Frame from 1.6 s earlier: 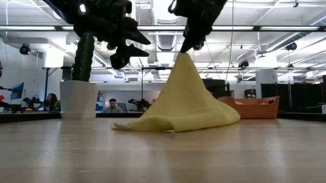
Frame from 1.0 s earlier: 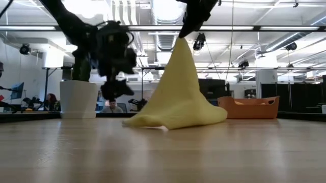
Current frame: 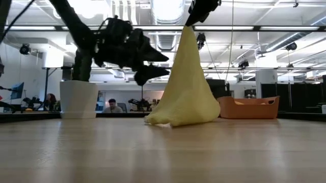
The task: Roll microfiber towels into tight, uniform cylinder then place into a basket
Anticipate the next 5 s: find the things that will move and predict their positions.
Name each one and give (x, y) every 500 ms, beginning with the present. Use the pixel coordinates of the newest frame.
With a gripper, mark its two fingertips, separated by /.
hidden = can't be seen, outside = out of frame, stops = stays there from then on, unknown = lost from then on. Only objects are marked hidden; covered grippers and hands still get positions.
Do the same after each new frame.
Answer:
yellow microfiber towel: (186, 89) (188, 86) (189, 82) (192, 79) (196, 75) (199, 71) (200, 68) (199, 71) (198, 73) stops
robot's left gripper: (168, 72)/(168, 60) (175, 87)/(173, 73) (162, 103)/(160, 92) (165, 102)/(163, 94) (175, 95)/(174, 89) (191, 87)/(188, 79) (192, 88)/(187, 77) (186, 94)/(184, 87) (182, 86)/(180, 82) (174, 84)/(172, 79) (175, 89)/(173, 83)
robot's right gripper: (186, 26)/(186, 26) (189, 19)/(189, 19) (189, 21)/(189, 21) (193, 19)/(193, 19) (196, 16)/(196, 16) (198, 10)/(198, 10) (197, 6)/(197, 6) (196, 6)/(196, 6) (197, 8)/(197, 8) (198, 9)/(198, 9) (203, 11)/(203, 11)

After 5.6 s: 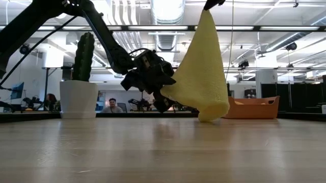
yellow microfiber towel: (202, 76) (203, 77) (206, 78) (205, 77) (191, 74) (164, 73) (159, 74) (111, 94) (116, 87) (120, 76) (115, 75)
robot's left gripper: (177, 90)/(174, 83) (176, 91)/(173, 84) (176, 91)/(173, 84) (174, 82)/(174, 82) (148, 69)/(148, 69) (126, 39)/(126, 39) (113, 45)/(113, 45) (116, 55)/(116, 55) (125, 34)/(125, 34) (121, 13)/(121, 13) (117, 13)/(117, 13)
robot's right gripper: (204, 10)/(204, 10) (210, 12)/(210, 12) (210, 12)/(210, 12) (215, 15)/(215, 15) (213, 23)/(213, 23) (200, 35)/(200, 35) (200, 27)/(200, 27) (200, 41)/(200, 41) (166, 24)/(167, 26) (130, 15)/(134, 22) (117, 24)/(120, 34)

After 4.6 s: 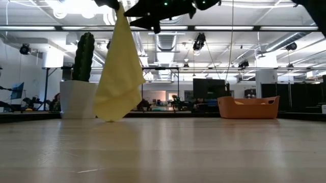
yellow microfiber towel: (119, 74) (115, 75) (107, 74) (111, 71) (106, 73) (107, 72) (112, 69) (132, 56) (165, 58) (171, 58) (164, 65)
robot's left gripper: (121, 11)/(121, 11) (116, 13)/(116, 13) (111, 14)/(111, 14) (112, 6)/(112, 6) (110, 9)/(110, 9) (110, 9)/(110, 9) (111, 8)/(111, 8) (114, 13)/(114, 13) (122, 29)/(122, 29) (126, 25)/(126, 25) (124, 36)/(124, 36)
robot's right gripper: (125, 15)/(130, 23) (118, 31)/(121, 41) (120, 41)/(122, 48) (123, 68)/(125, 70) (124, 63)/(124, 63) (126, 67)/(127, 68) (131, 73)/(131, 73) (162, 51)/(162, 51) (199, 30)/(199, 30) (208, 17)/(208, 17) (205, 37)/(205, 37)

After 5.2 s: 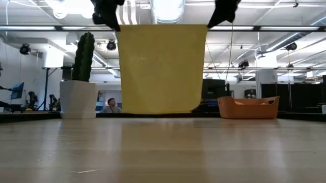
yellow microfiber towel: (162, 68) (232, 103) (243, 103) (243, 103) (241, 100) (235, 98) (200, 93) (173, 79) (164, 70) (161, 81) (158, 97)
robot's left gripper: (118, 33)/(118, 33) (93, 45)/(93, 45) (145, 38)/(145, 37) (172, 100)/(167, 101) (177, 123)/(173, 126) (165, 129)/(163, 130) (127, 110)/(127, 110) (130, 44)/(130, 44) (125, 27)/(125, 27) (103, 52)/(103, 52) (90, 69)/(90, 69)
robot's right gripper: (208, 30)/(208, 30) (242, 49)/(242, 49) (266, 55)/(266, 55) (266, 54)/(266, 54) (260, 48)/(260, 48) (261, 44)/(261, 44) (253, 44)/(253, 44) (212, 26)/(212, 27) (199, 24)/(199, 24) (225, 49)/(225, 49) (231, 58)/(231, 58)

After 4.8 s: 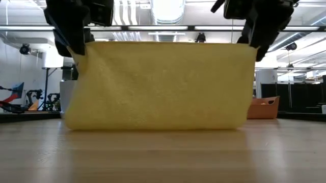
yellow microfiber towel: (160, 90) (155, 106) (154, 111) (157, 99) (154, 100) (153, 115) (154, 114) (154, 118) (157, 119) (156, 122) (156, 123)
robot's left gripper: (83, 56)/(83, 56) (93, 99)/(93, 99) (91, 111)/(91, 111) (84, 73)/(84, 73) (69, 76)/(69, 76) (77, 100)/(77, 100) (90, 99)/(90, 99) (94, 110)/(94, 110) (102, 109)/(102, 109) (102, 109)/(101, 109) (105, 91)/(104, 90)
robot's right gripper: (251, 49)/(251, 49) (215, 85)/(215, 85) (215, 111)/(215, 111) (228, 57)/(228, 57) (246, 68)/(246, 68) (234, 97)/(234, 97) (223, 101)/(223, 101) (219, 110)/(219, 110) (219, 113)/(219, 113) (218, 112)/(218, 114) (214, 98)/(216, 103)

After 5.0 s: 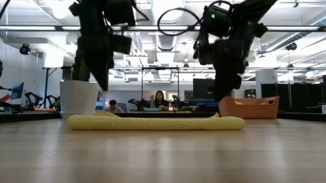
robot's left gripper: (105, 91)/(104, 90) (122, 61)/(121, 55) (110, 80)/(111, 75) (92, 118)/(92, 117) (81, 118)/(82, 114) (109, 81)/(109, 77) (112, 92)/(109, 91) (97, 116)/(94, 114) (77, 125)/(73, 123) (73, 126)/(69, 123) (69, 123)/(66, 120)
robot's right gripper: (214, 98)/(216, 103) (200, 74)/(201, 81) (202, 71)/(202, 78) (202, 118)/(207, 121) (195, 122)/(197, 122) (187, 97)/(189, 98) (157, 57)/(158, 60) (135, 51)/(136, 57) (132, 115)/(127, 111) (133, 131)/(128, 125) (131, 131)/(131, 131)

